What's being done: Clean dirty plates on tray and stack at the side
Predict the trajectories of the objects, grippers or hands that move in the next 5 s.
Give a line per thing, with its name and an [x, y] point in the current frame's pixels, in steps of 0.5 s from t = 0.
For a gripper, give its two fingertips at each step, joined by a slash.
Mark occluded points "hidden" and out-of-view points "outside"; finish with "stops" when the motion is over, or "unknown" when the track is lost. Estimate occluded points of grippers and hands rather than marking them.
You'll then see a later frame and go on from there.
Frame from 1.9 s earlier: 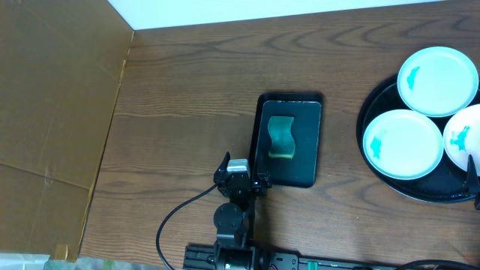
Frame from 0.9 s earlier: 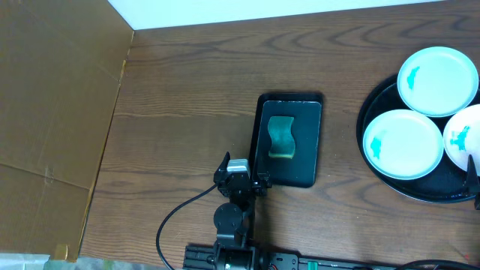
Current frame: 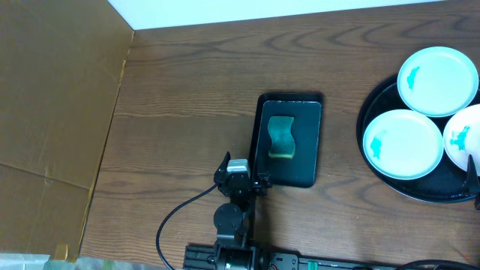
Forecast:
left gripper: [227, 152]/[260, 154] [270, 148]/[297, 171] [255, 130]/[287, 150] [264, 106]/[279, 132] [267, 111]/[281, 122] [268, 129]/[288, 122] [269, 133]/[291, 128] [271, 135]/[290, 132] [272, 139]/[288, 136] [271, 141]/[289, 137] [269, 133]/[291, 129]
right gripper: [470, 154]/[478, 156] [450, 167]/[478, 167] outside [438, 94]/[450, 113] [426, 94]/[438, 115] [412, 97]/[423, 119] [407, 100]/[418, 120] stops

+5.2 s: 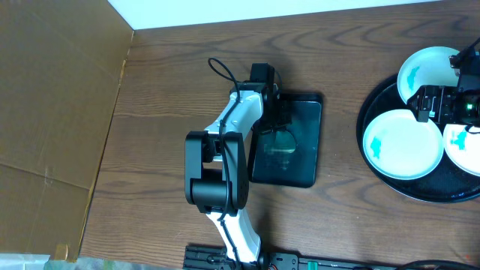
left gripper: [270, 131]/[289, 128] [269, 140]/[293, 135] [271, 142]/[289, 138] [271, 145]/[291, 140] [273, 141]/[288, 138] [271, 132]/[289, 129] [269, 145]/[295, 139] [269, 147]/[294, 141] [270, 149]/[294, 143] [275, 148]/[288, 144] [274, 143]/[287, 140]

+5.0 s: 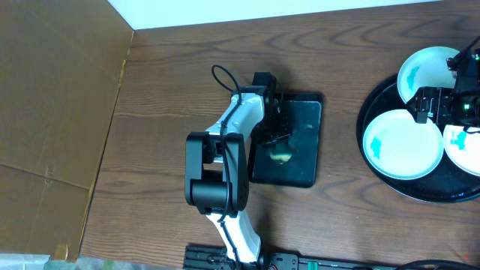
green and yellow sponge: [281, 141] [278, 137] [277, 133] [290, 130] [306, 127] [315, 124] [337, 120] [365, 126] [388, 138] [396, 138] [397, 136]
left gripper: [274, 143]/[287, 140] [271, 138]/[285, 135] [270, 134]/[284, 131] [283, 131]/[296, 128] [298, 128]/[312, 127] [308, 126]/[322, 124] [330, 121]/[344, 121] [359, 126]/[373, 128] [382, 136]/[395, 140] [389, 136]/[403, 141] [390, 134]/[406, 139]
right gripper: [407, 103]/[416, 121] [407, 103]/[416, 121] [407, 103]/[416, 121] [409, 108]/[418, 126] [413, 115]/[419, 131] [414, 122]/[421, 138] [420, 128]/[426, 138] [422, 130]/[428, 137] [423, 131]/[428, 139] [427, 131]/[432, 138] [430, 130]/[434, 138]

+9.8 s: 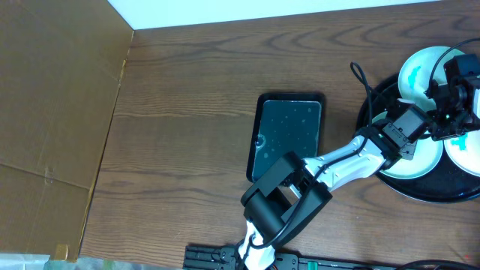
green and yellow sponge: [401, 140] [401, 140] [391, 135] [390, 135] [388, 135] [381, 129] [381, 127] [384, 131] [386, 131] [385, 132] [377, 131]
left gripper: [394, 137]/[408, 147] [394, 137]/[407, 147] [385, 132]/[398, 141] [384, 131]/[397, 139] [382, 131]/[396, 140] [375, 126]/[388, 134] [375, 123]/[389, 132] [378, 127]/[391, 135] [380, 128]/[394, 136] [378, 128]/[393, 137] [370, 127]/[385, 137]

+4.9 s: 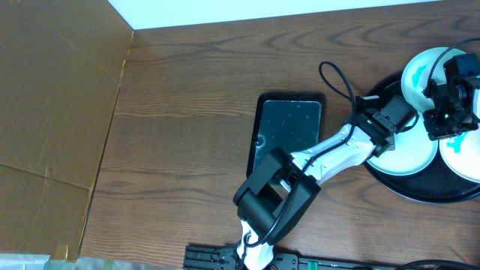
green and yellow sponge: [380, 133] [365, 121] [326, 121] [280, 124] [304, 120] [331, 118] [362, 120] [387, 122] [390, 125] [392, 124] [385, 109]
light green plate: [398, 140] [398, 140] [406, 127] [416, 110] [405, 128] [399, 139] [402, 138] [404, 136] stops
light green plate: [441, 83] [441, 83] [441, 83] [441, 83] [441, 83] [442, 82] [445, 80] [449, 79] [451, 78] stops
left gripper: [373, 130]/[388, 140] [358, 117]/[373, 126] [319, 118]/[334, 123] [273, 122]/[289, 123] [296, 119]/[312, 120] [323, 118]/[338, 119] [354, 119]/[368, 122] [379, 121]/[393, 124] [382, 124]/[397, 128] [384, 123]/[400, 128] [377, 108]/[393, 113]

